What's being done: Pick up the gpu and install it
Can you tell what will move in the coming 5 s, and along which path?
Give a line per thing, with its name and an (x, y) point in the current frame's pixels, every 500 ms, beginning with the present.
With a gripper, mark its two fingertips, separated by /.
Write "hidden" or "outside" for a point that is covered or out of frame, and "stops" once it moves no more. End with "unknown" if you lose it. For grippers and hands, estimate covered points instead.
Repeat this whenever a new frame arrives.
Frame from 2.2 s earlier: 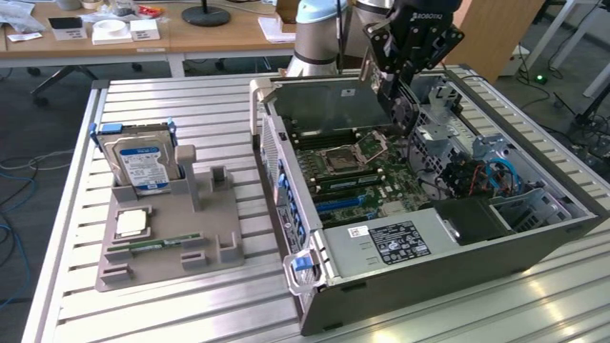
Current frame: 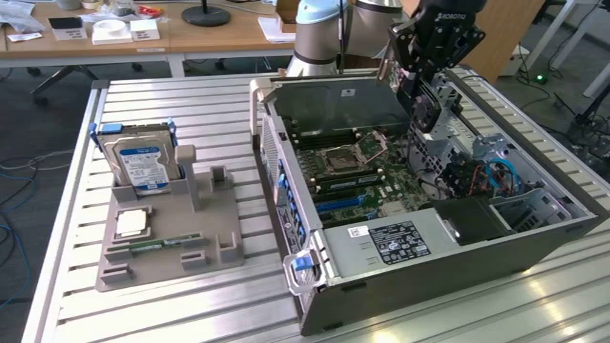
graphics card with black fan: (412, 91) (416, 91) (420, 90) (425, 90) (428, 90) (429, 90) stops
gripper: (418, 91)/(408, 92) (422, 91)/(412, 91) (427, 90)/(417, 91) (432, 90)/(422, 90) (435, 89)/(425, 90) (435, 89)/(426, 90) (437, 89)/(427, 90) stops

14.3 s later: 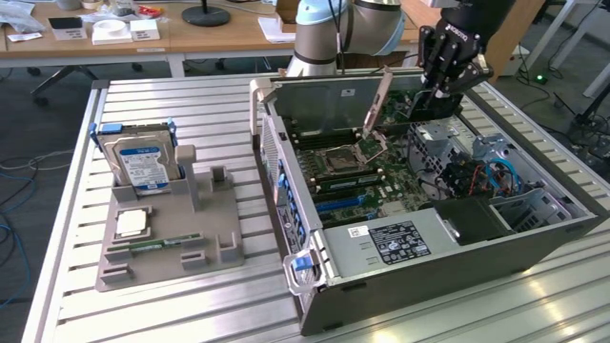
graphics card with black fan: (416, 104) (413, 106) (411, 109) (408, 111) (406, 113) (402, 117) (399, 121) (395, 126) (393, 130) (391, 133) (387, 139)
gripper: (423, 100)/(429, 106) (423, 100)/(429, 107) (422, 102)/(428, 109) (417, 105)/(423, 112) (416, 107)/(421, 114) (412, 112)/(417, 118) (408, 117)/(413, 123) (405, 121)/(409, 128) (403, 125)/(408, 131) (402, 129)/(406, 135) (397, 133)/(402, 140)

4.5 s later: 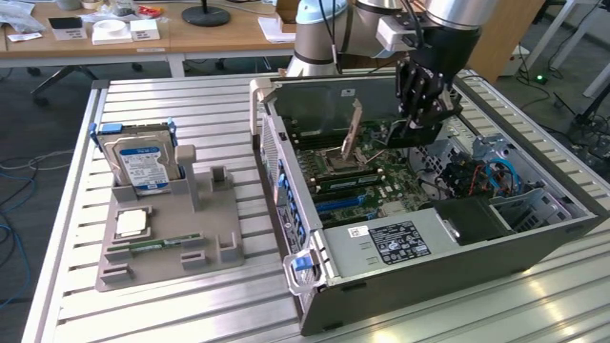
graphics card with black fan: (391, 133) (387, 139) (384, 144) (381, 150) (376, 157) (371, 162) (369, 164) (367, 166) (365, 170) (363, 173) (360, 175)
gripper: (402, 129)/(406, 135) (397, 133)/(402, 140) (394, 139)/(398, 146) (392, 145)/(396, 152) (388, 151)/(392, 158) (382, 156)/(386, 164) (381, 157)/(385, 165) (379, 161)/(383, 168) (377, 164)/(381, 172) (375, 168)/(379, 175) (371, 170)/(375, 177)

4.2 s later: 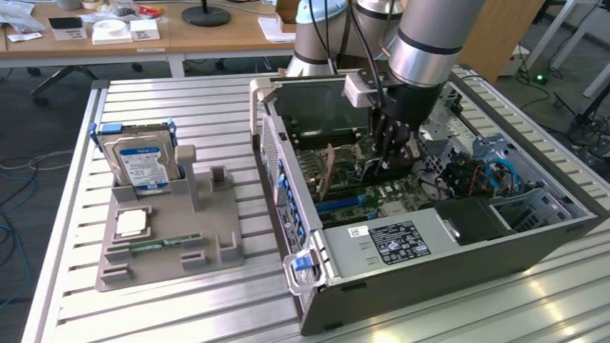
graphics card with black fan: (364, 171) (362, 174) (359, 176) (357, 178) (355, 180) (352, 180) (349, 182) (347, 183) (346, 184) stops
gripper: (376, 166)/(380, 173) (374, 169)/(378, 176) (370, 170)/(374, 178) (367, 173)/(371, 181) (365, 174)/(369, 182) (362, 175)/(366, 182) (359, 177)/(363, 184) (357, 177)/(361, 185) stops

